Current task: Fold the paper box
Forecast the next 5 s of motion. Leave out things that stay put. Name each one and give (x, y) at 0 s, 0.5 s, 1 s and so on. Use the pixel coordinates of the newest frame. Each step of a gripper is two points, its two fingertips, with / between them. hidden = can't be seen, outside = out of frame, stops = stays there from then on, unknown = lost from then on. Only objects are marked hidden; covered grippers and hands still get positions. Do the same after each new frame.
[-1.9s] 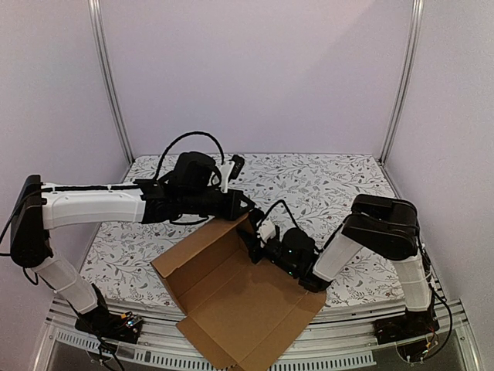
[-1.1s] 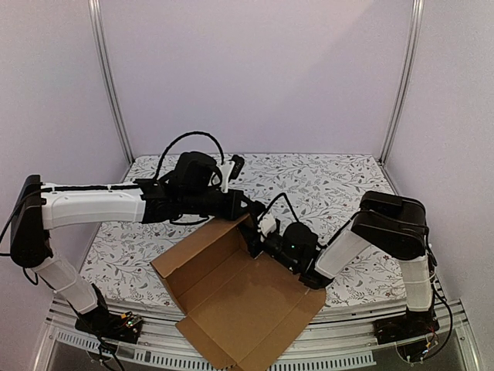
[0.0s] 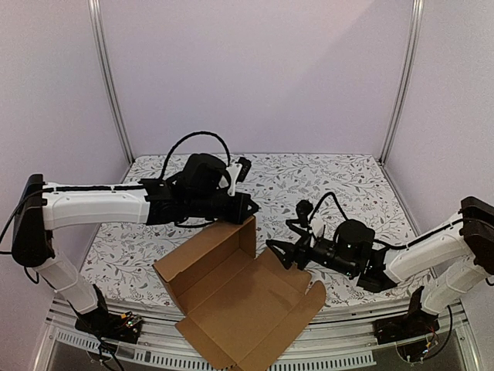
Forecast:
brown cardboard box: (235, 291) (235, 291) (234, 291) (232, 291) (232, 291) (230, 290) (223, 289) (221, 284) (229, 264) (241, 235) (243, 215)
robot's left gripper: (257, 209)/(257, 209) (259, 213)/(259, 213) (256, 212)/(256, 212) (234, 189)/(245, 191) (204, 207)/(221, 212) (197, 217)/(216, 222) (195, 215)/(214, 221) (190, 215)/(209, 221) (179, 203)/(200, 209) (175, 202)/(196, 209) (172, 202)/(193, 209)
robot's right gripper: (268, 241)/(287, 222) (282, 249)/(305, 229) (302, 244)/(330, 230) (315, 270)/(337, 260) (311, 301)/(330, 299) (307, 308)/(325, 311) (299, 311)/(308, 314) (304, 296)/(304, 296) (313, 244)/(313, 244) (312, 191)/(312, 191) (290, 155)/(290, 154)

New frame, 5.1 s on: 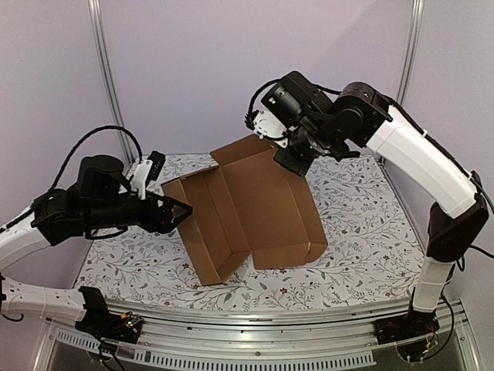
brown cardboard box: (243, 209) (248, 212) (268, 213) (290, 215) (293, 216) (293, 216) (293, 216) (292, 216) (282, 216) (266, 216) (262, 216)
robot's left gripper: (170, 203)/(191, 210) (164, 203)/(185, 210) (164, 203)/(185, 210) (166, 205)/(187, 210) (173, 209)/(195, 215) (196, 216)/(218, 222) (209, 219)/(230, 223) (205, 216)/(227, 220) (186, 208)/(208, 211) (174, 203)/(197, 206) (175, 198)/(193, 201)
robot's right gripper: (288, 151)/(288, 151) (282, 144)/(282, 144) (284, 141)/(284, 140) (268, 167)/(268, 166) (262, 177)/(255, 147) (326, 153)/(345, 117) (370, 184)/(397, 176) (358, 226)/(376, 230) (331, 231)/(344, 236) (309, 243)/(323, 247) (329, 222)/(344, 224)

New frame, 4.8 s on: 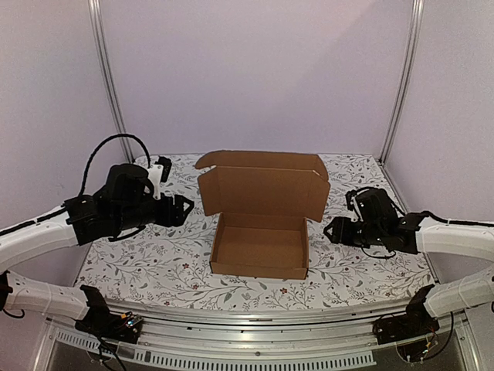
robot's left gripper: (170, 201)/(192, 204) (182, 193)/(196, 196) (194, 188)/(203, 193) (203, 183)/(208, 186) (206, 183)/(207, 184) (207, 184)/(207, 184) (207, 184)/(208, 185) (207, 184)/(208, 185) (207, 184)/(207, 184) (210, 187)/(210, 187) (214, 190)/(214, 190)
robot's right gripper: (325, 230)/(340, 233) (329, 207)/(346, 204) (329, 210)/(344, 204) (331, 212)/(347, 205) (333, 210)/(349, 202) (322, 187)/(337, 175) (321, 181)/(326, 176) (321, 182)/(324, 179) (323, 185)/(323, 185) (321, 188)/(321, 188) (318, 192)/(318, 192)

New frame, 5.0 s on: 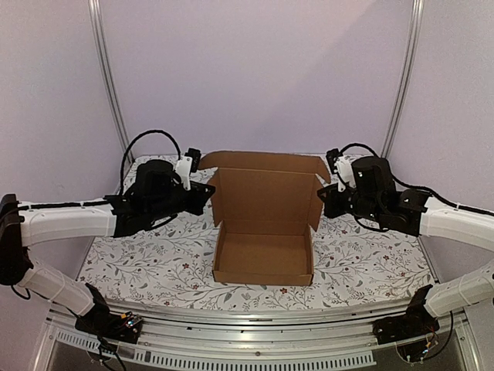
brown cardboard box: (265, 220) (267, 224) (267, 225) (266, 229) (268, 235) (271, 243) (271, 249) (273, 249) (275, 248) stops
robot's left gripper: (214, 190)/(214, 190) (218, 196)/(219, 196) (215, 202)/(215, 202) (214, 206)/(215, 206) (220, 217)/(220, 217) (219, 232)/(219, 232) (217, 239)/(218, 239) (219, 243)/(219, 243) (222, 242)/(222, 243) stops
robot's right gripper: (318, 193)/(318, 193) (319, 198)/(319, 198) (315, 197)/(315, 197) (314, 202)/(314, 202) (319, 211)/(319, 211) (319, 225)/(319, 225) (312, 236)/(319, 236) (310, 238)/(330, 237) (333, 245)/(356, 236) (350, 188)/(370, 181) (285, 171)/(289, 169)

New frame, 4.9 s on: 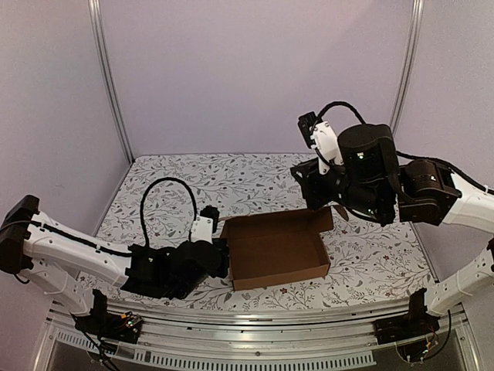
robot's left gripper: (225, 243)/(225, 243) (225, 243)/(225, 243) (219, 265)/(233, 272) (207, 260)/(224, 270) (205, 251)/(224, 262) (211, 233)/(231, 241) (217, 232)/(241, 239) (223, 228)/(244, 229) (227, 232)/(246, 232) (225, 231)/(244, 231) (223, 235)/(241, 234)
robot's right gripper: (292, 170)/(298, 168) (269, 194)/(270, 194) (270, 221)/(270, 221) (270, 238)/(270, 238) (268, 252)/(269, 251) (276, 251)/(287, 247) (307, 244)/(338, 235) (320, 244)/(348, 246) (321, 240)/(336, 247) (320, 238)/(325, 241) (317, 236)/(317, 237)

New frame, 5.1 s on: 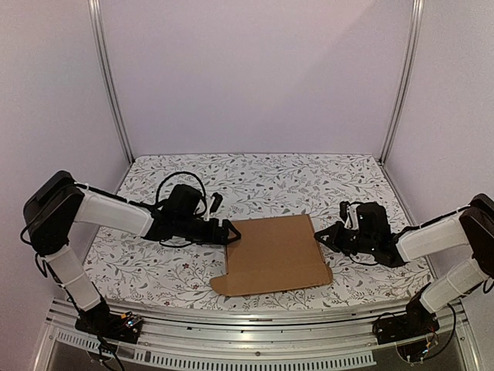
brown cardboard box: (274, 256) (275, 255) (278, 255) (282, 256) (284, 255) (285, 256) (284, 255) (277, 249) (262, 241) (238, 236) (233, 245)
robot's left gripper: (220, 236)/(239, 235) (211, 243)/(230, 238) (222, 248)/(238, 238) (233, 248)/(244, 235) (242, 247)/(250, 233) (245, 247)/(249, 237) (246, 244)/(250, 233) (237, 240)/(239, 228) (214, 223)/(216, 211) (194, 221)/(193, 207) (191, 225)/(189, 211)
robot's right gripper: (316, 236)/(316, 236) (317, 236)/(317, 236) (326, 239)/(326, 239) (329, 240)/(329, 240) (331, 240)/(331, 240) (331, 240)/(331, 240) (333, 238)/(345, 241) (329, 218)/(350, 209) (334, 232)/(346, 194) (332, 252)/(336, 202) (313, 251)/(309, 214)

